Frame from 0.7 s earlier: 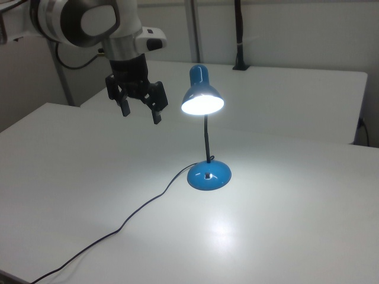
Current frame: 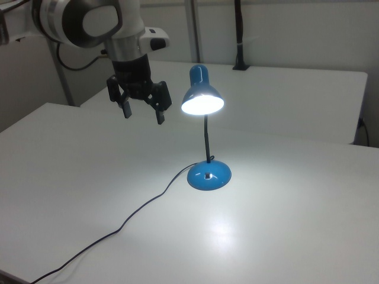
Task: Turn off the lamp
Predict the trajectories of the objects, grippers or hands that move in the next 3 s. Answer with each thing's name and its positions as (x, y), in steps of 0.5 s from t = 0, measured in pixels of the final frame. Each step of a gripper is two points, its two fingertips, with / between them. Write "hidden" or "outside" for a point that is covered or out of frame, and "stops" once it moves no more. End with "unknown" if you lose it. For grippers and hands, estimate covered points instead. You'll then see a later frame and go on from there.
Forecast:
gripper: (161, 122)/(131, 116) (196, 149)/(163, 151) (204, 176)/(203, 176) (209, 177)/(209, 177) (208, 177)/(208, 177) (206, 182)/(206, 182) (205, 179)/(185, 175)

